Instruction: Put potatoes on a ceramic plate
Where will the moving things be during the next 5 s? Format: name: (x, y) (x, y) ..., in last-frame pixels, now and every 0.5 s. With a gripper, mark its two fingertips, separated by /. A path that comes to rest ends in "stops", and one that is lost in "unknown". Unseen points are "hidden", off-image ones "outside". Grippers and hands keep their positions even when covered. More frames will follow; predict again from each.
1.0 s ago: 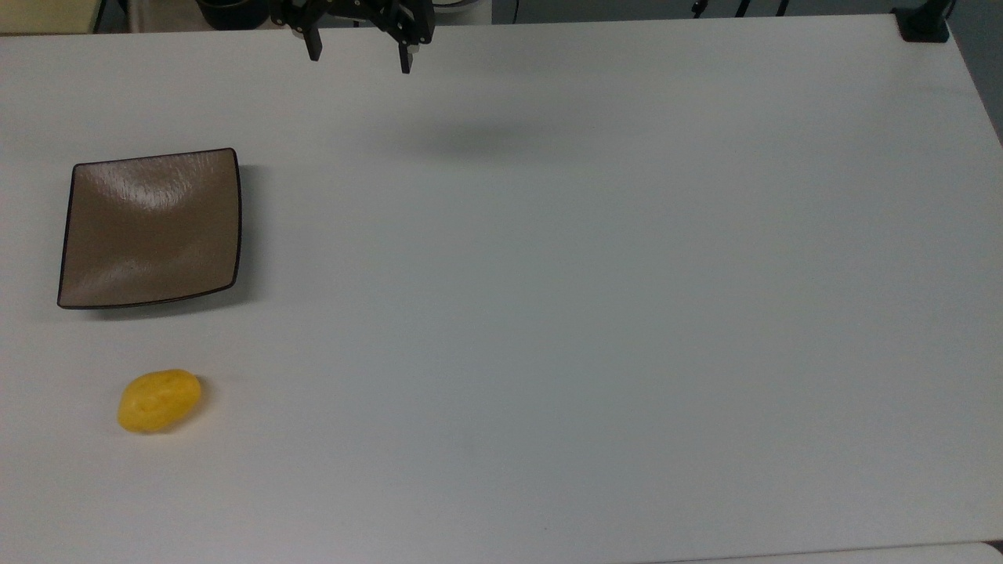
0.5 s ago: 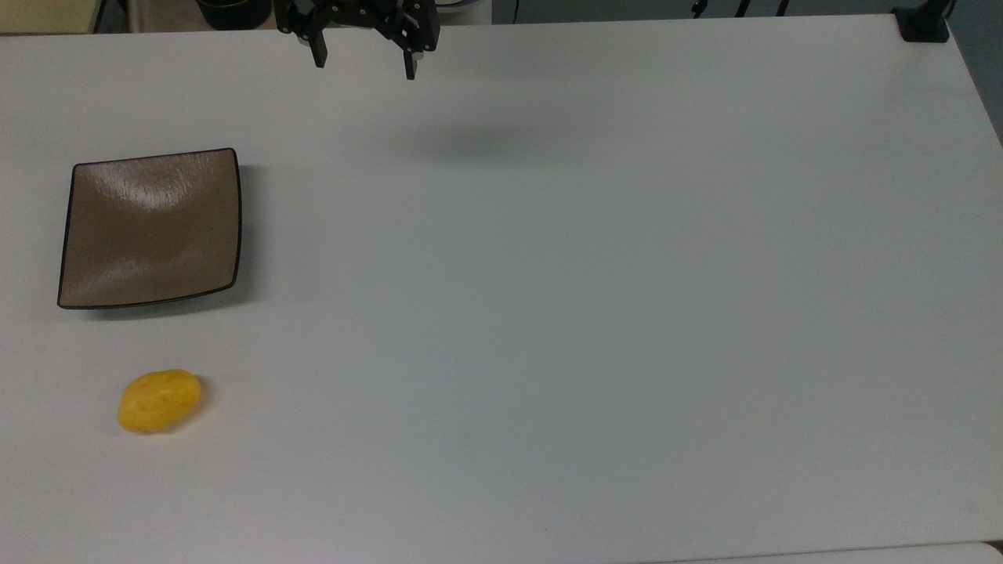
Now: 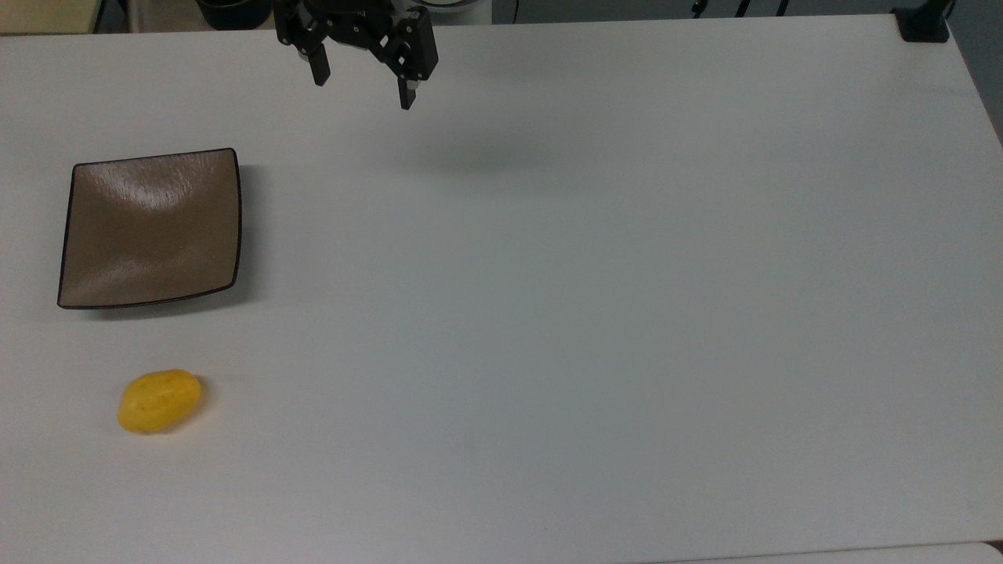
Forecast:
yellow potato: (160, 401) (160, 401) (160, 401) (160, 401) (160, 401) (160, 401) (160, 402) (158, 406) (156, 416) (154, 423) (126, 409)
gripper: (325, 81)/(403, 103) (324, 117)/(391, 148) (246, 164)/(277, 211) (181, 231)/(176, 290) (157, 298)/(139, 359) (165, 344)/(151, 403) (169, 354)/(156, 412) (172, 371)/(160, 427) (168, 381)/(158, 431) (166, 391)/(159, 428) (141, 384)/(132, 421)

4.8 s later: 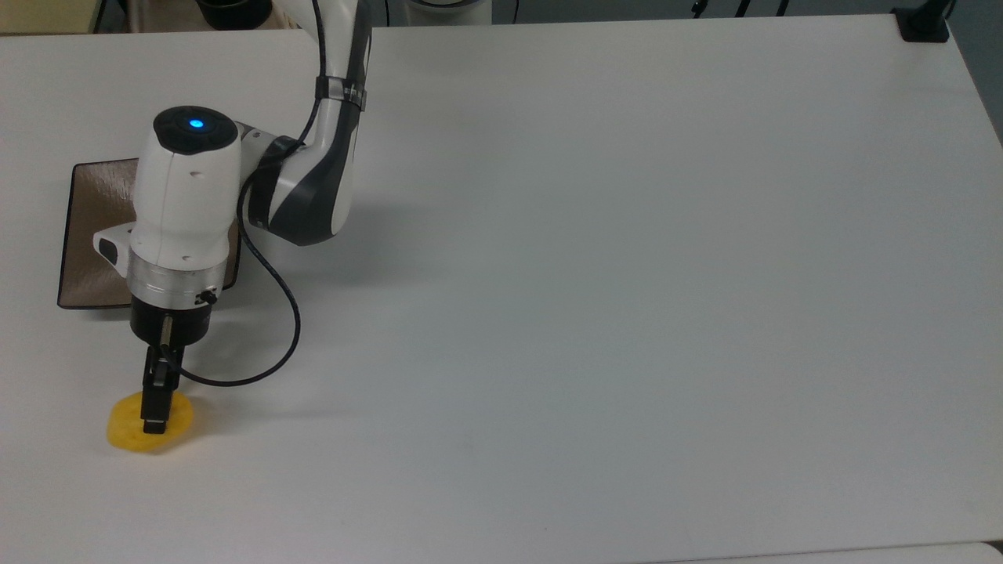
yellow potato: (150, 421) (80, 386) (96, 341) (129, 252) (148, 214) (148, 203) (166, 218) (157, 218) stops
gripper: (162, 391)/(155, 427) (94, 360)/(79, 395) (112, 317)/(105, 351) (127, 211)/(131, 247) (166, 198)/(177, 234) (164, 187)/(180, 238) (168, 177)/(197, 227) (201, 99)/(264, 126) (279, 70)/(359, 83) (317, 54)/(403, 58) (325, 44)/(411, 44)

